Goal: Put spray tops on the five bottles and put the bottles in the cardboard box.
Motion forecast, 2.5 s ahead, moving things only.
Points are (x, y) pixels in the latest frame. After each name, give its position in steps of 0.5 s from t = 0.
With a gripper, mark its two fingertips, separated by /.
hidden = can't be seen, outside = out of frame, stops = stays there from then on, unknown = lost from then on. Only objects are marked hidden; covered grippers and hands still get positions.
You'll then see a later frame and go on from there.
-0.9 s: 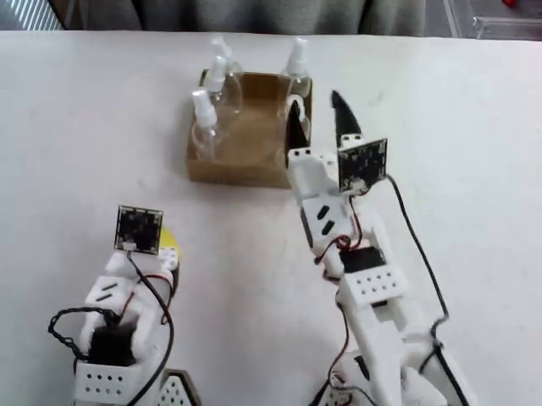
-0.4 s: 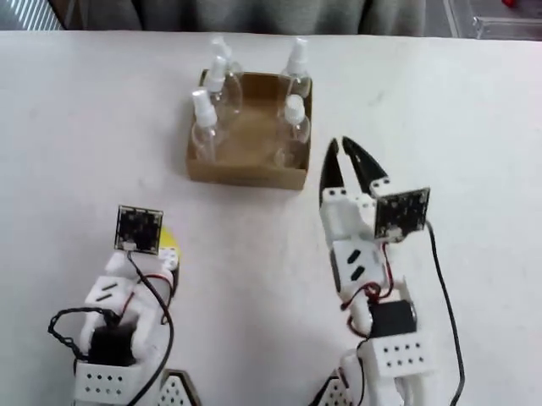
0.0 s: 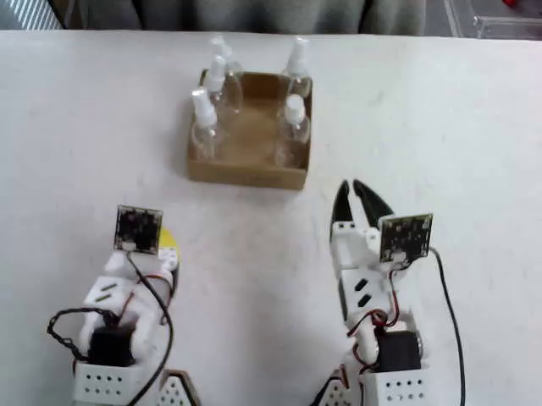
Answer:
left gripper: (151, 227)/(159, 226) (151, 227)/(159, 226) (153, 248)/(161, 247) (155, 270)/(163, 269) stops
right gripper: (346, 179)/(355, 179) (339, 225)/(346, 226) (341, 250)/(349, 250) (344, 275)/(352, 275) (345, 280)/(352, 280) (345, 280)/(352, 280)

